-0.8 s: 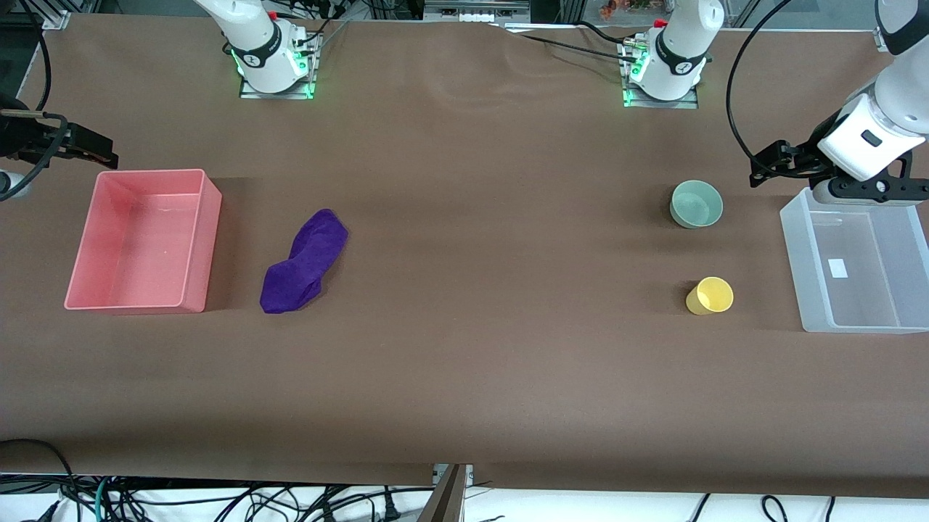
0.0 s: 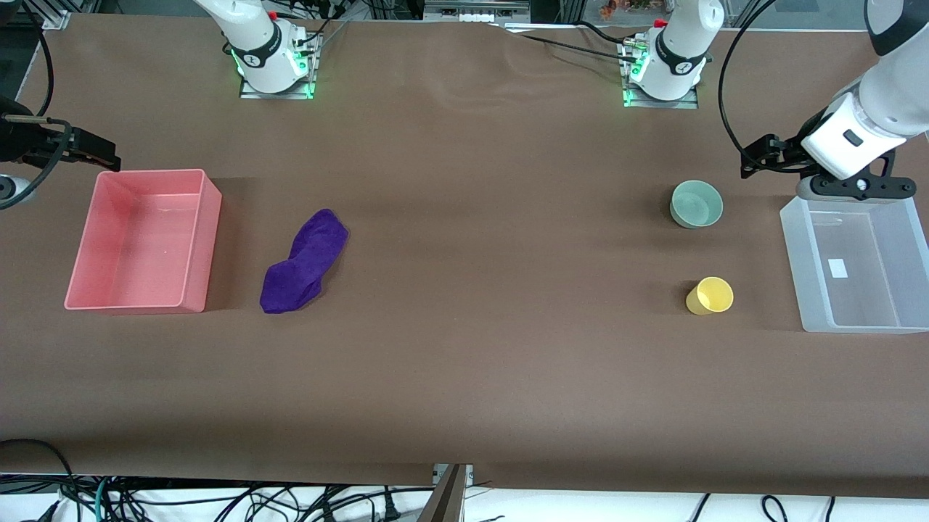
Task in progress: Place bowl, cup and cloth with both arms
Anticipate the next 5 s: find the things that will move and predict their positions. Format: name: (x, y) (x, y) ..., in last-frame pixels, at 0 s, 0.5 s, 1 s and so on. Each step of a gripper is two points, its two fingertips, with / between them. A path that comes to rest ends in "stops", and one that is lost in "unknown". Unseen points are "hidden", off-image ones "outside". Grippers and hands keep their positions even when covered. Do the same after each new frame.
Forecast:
purple cloth: (305, 261) (305, 261) (305, 261) (305, 261) (305, 261) (306, 260) (277, 258) (224, 246) (165, 229) (139, 224) (150, 233)
green bowl: (697, 204) (697, 204) (697, 204) (698, 206) (702, 212) (712, 220) (767, 222) (806, 234) (833, 251) (847, 260) (847, 260)
robot's left gripper: (745, 173)/(799, 176) (724, 184)/(775, 188) (712, 208)/(755, 215) (702, 220)/(739, 228) (709, 227)/(728, 232) (726, 232)/(728, 232) (783, 230)/(785, 230) (881, 250)/(883, 250) (876, 263)/(878, 264) (868, 266)/(886, 273) (868, 255)/(912, 272)
robot's right gripper: (54, 164)/(116, 165) (74, 189)/(132, 189) (142, 243)/(191, 241) (230, 267)/(270, 269) (267, 271)/(304, 274) (284, 273)/(301, 274) (275, 267)/(279, 267) (183, 236)/(188, 235) (105, 217)/(110, 216) (126, 229)/(131, 228) (89, 236)/(124, 227)

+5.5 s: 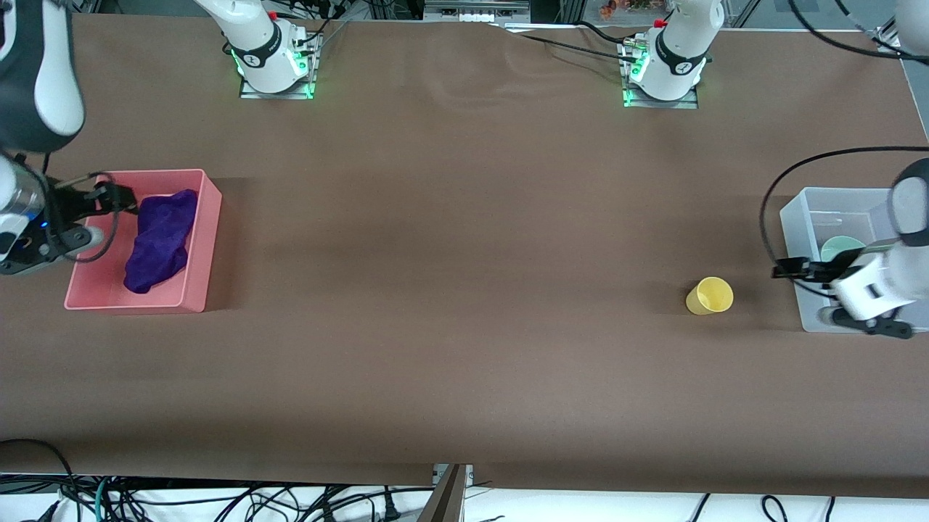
yellow cup: (710, 296) (710, 296) (711, 297) (752, 277) (846, 243) (877, 257) (868, 260) (862, 262) (857, 265) stops
robot's left gripper: (774, 272)/(819, 281) (722, 290)/(762, 297) (719, 298)/(735, 300) (748, 288)/(749, 289) (879, 241)/(881, 241) (901, 261)/(903, 261) (887, 266)/(889, 267) (878, 264)/(892, 269) (880, 259)/(928, 277) (814, 235)/(869, 256) (768, 196)/(828, 216)
robot's right gripper: (86, 230)/(135, 211) (109, 197)/(166, 182) (33, 186)/(99, 177) (44, 175)/(108, 175) (52, 176)/(115, 175) stops

